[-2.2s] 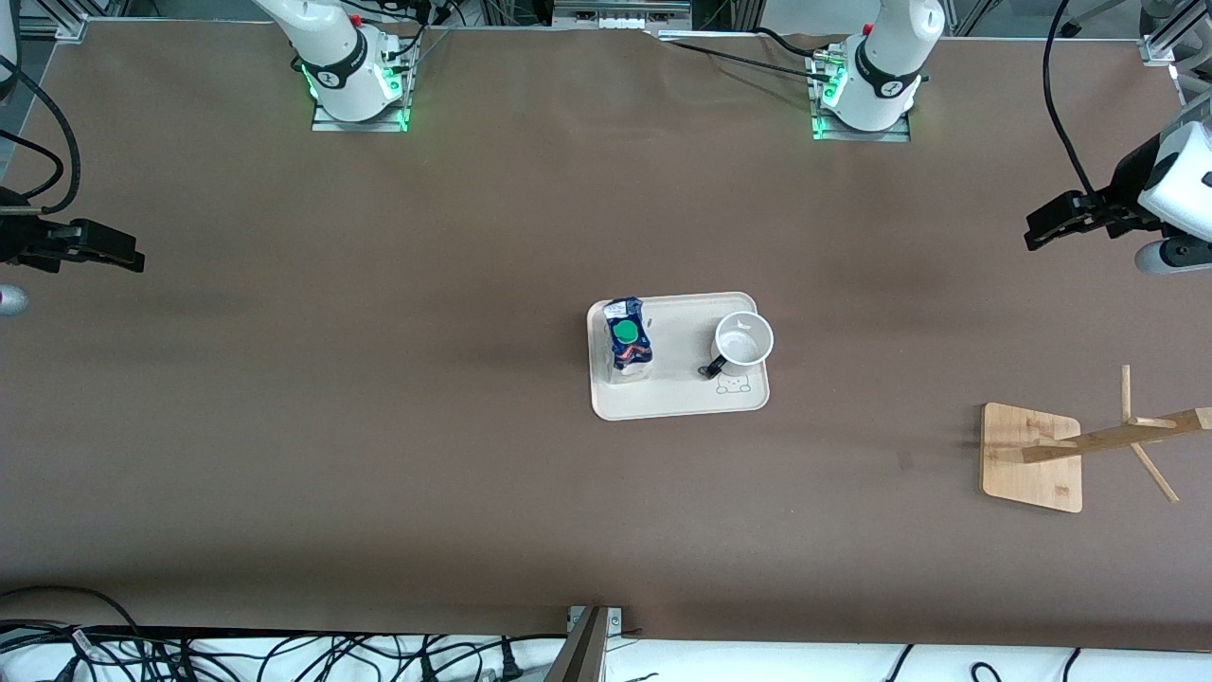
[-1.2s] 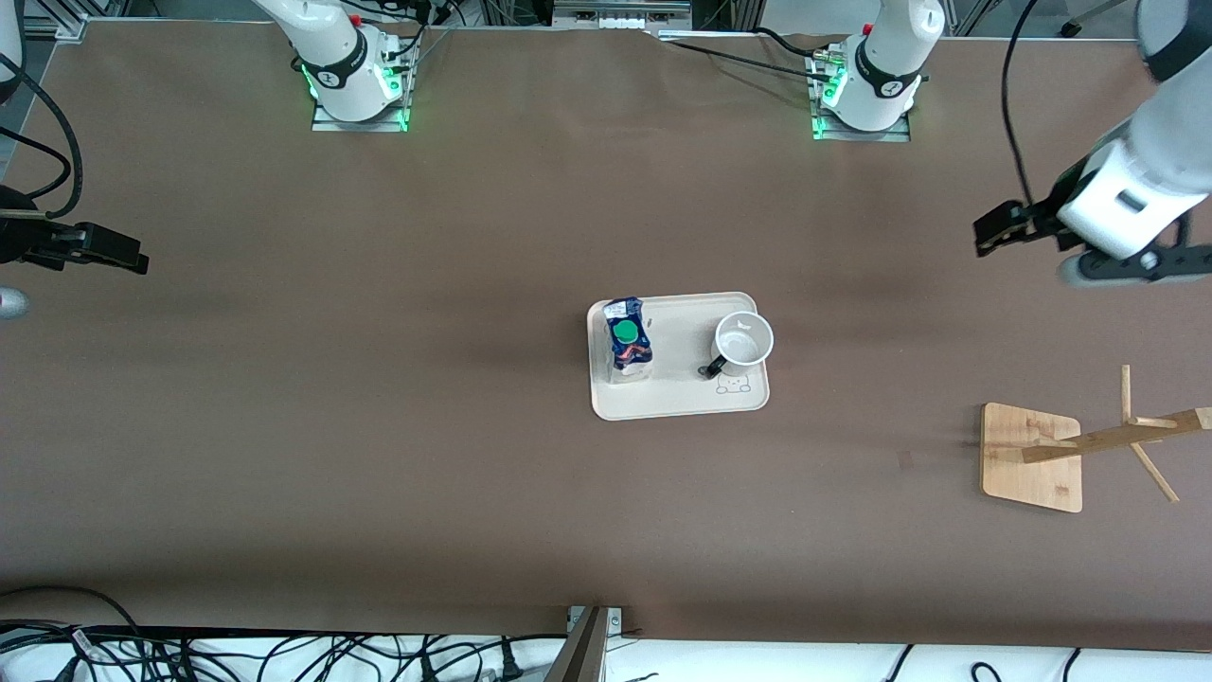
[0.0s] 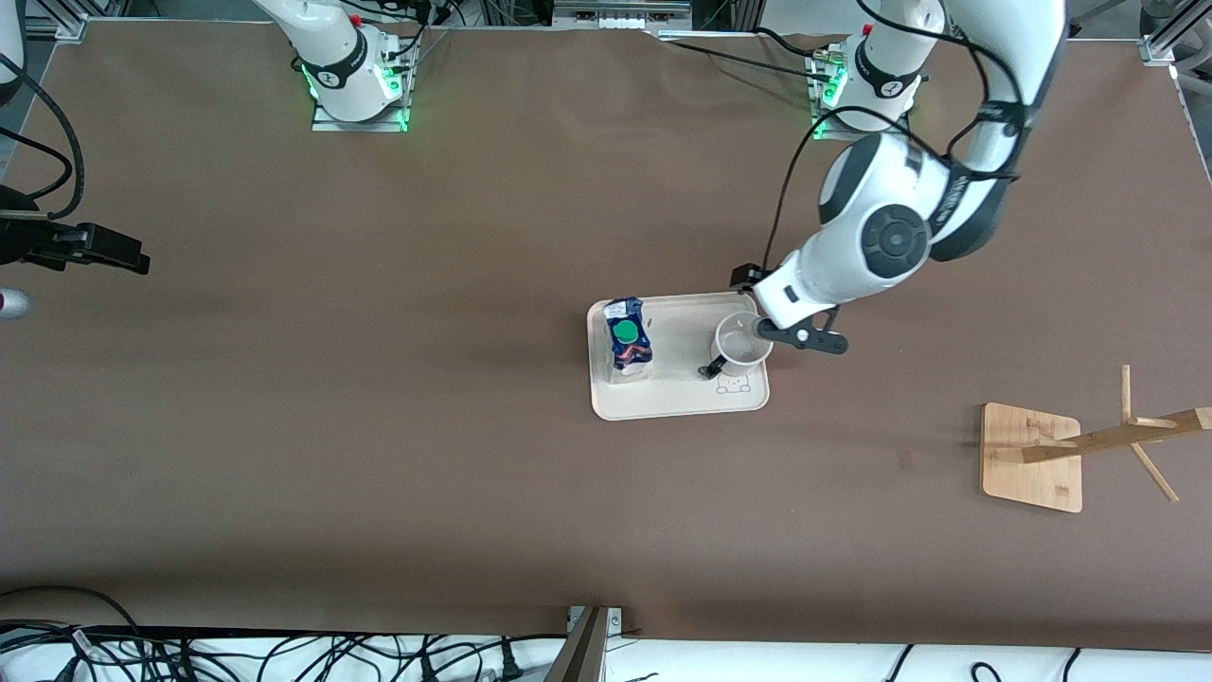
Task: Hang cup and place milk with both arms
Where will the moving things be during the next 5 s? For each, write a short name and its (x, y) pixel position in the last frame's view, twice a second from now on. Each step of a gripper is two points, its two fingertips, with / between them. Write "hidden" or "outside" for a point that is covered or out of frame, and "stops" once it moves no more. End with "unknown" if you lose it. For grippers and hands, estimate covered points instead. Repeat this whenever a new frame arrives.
white smiley mug with black handle: (740, 343) (740, 343) (740, 343) (743, 350) (824, 379) (940, 372) (1030, 376) (1084, 392) (1104, 401) (1116, 423) (1115, 446)
robot's left gripper: (741, 288)/(794, 300) (707, 307)/(756, 320) (712, 321)/(743, 331) (726, 333)/(730, 334) (799, 359)/(803, 360) (916, 346)/(920, 346) (1035, 355)/(1040, 354) (1063, 367)/(1067, 367) (1077, 377)/(1081, 377) (1084, 376)/(1100, 378) (1069, 365)/(1129, 371)
robot's right gripper: (68, 263)/(144, 267) (86, 261)/(161, 263) (158, 289)/(223, 286) (261, 334)/(316, 328) (306, 343)/(359, 342) (390, 340)/(445, 344) (495, 336)/(550, 347) (551, 328)/(602, 345) (575, 314)/(625, 334) (596, 304)/(647, 319) (590, 315)/(642, 327)

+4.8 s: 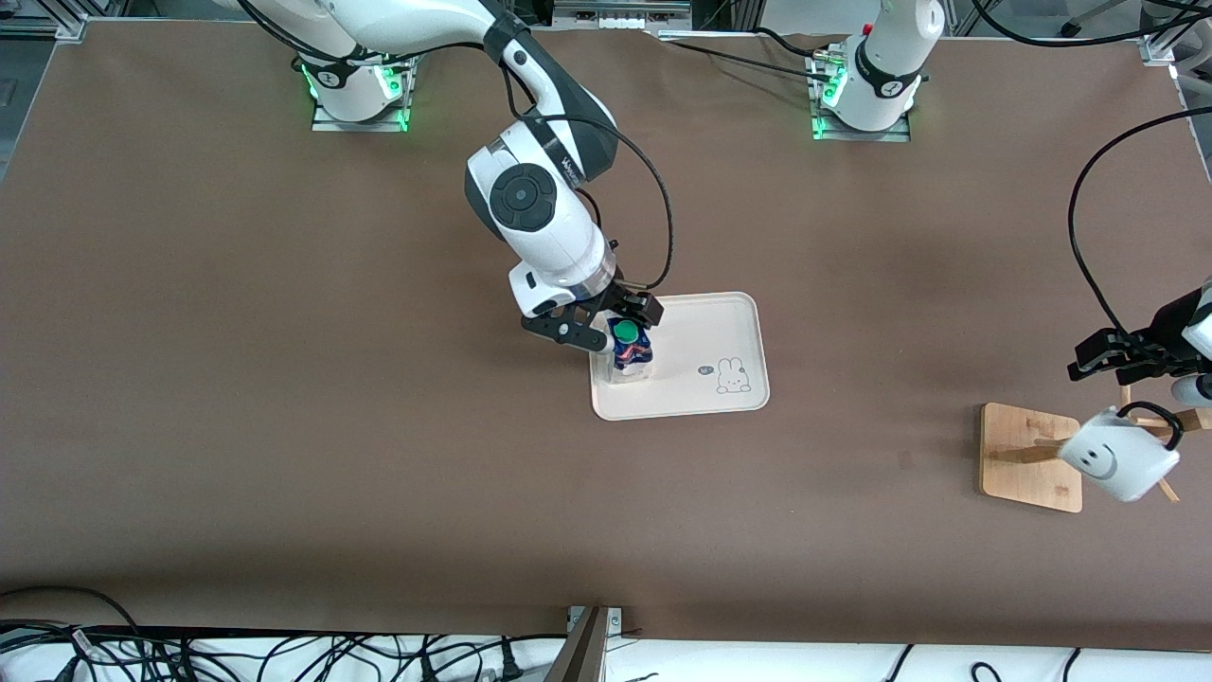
white smiley mug with black handle: (1119, 455) (1109, 433) stops
blue and white milk carton: (627, 339) (625, 341) (622, 343) (619, 345) (617, 347) (620, 349) (609, 341) (435, 356) (315, 356) (286, 363) (279, 388)
robot's left gripper: (1073, 374)/(1116, 378) (1051, 327)/(1116, 332) (987, 267)/(1055, 269) (973, 253)/(1045, 256) (997, 257)/(1070, 258) (1007, 259)/(1080, 258) (1023, 260)/(1099, 258) (1024, 259)/(1101, 258) (1027, 260)/(1104, 258) (1027, 260)/(1103, 258) (1024, 251)/(1099, 249)
robot's right gripper: (596, 309)/(647, 324) (588, 318)/(641, 327) (580, 325)/(635, 330) (579, 328)/(634, 331) (596, 332)/(619, 334) (603, 336)/(624, 338) (618, 319)/(639, 320) (408, 343)/(432, 346) (240, 347)/(264, 346) (239, 349)/(262, 347) (252, 386)/(274, 385)

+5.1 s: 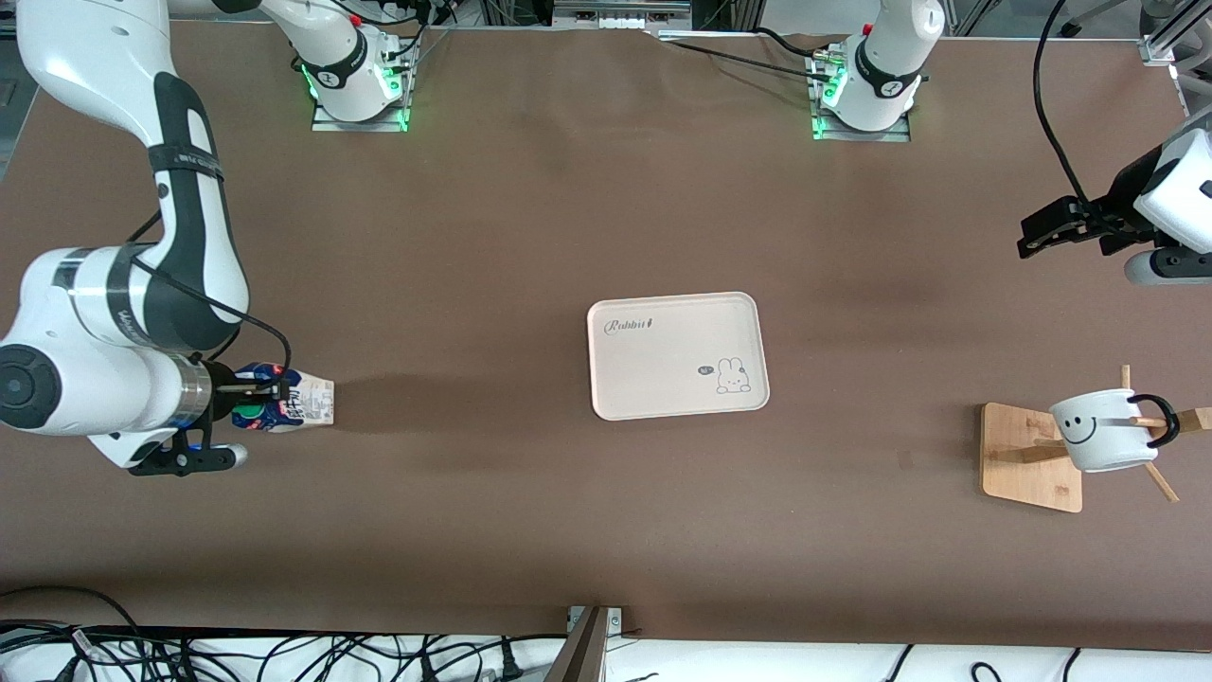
blue and white milk carton: (282, 400) (291, 407) (304, 407) stops
robot's right gripper: (257, 394)/(279, 393) (270, 401)/(291, 401) (257, 400)/(298, 399) (238, 393)/(296, 391) (166, 346)/(232, 344) (97, 321)/(174, 322) (70, 321)/(151, 322) (35, 302)/(116, 306) (79, 293)/(156, 290) (81, 293)/(158, 290) (68, 292)/(147, 291)

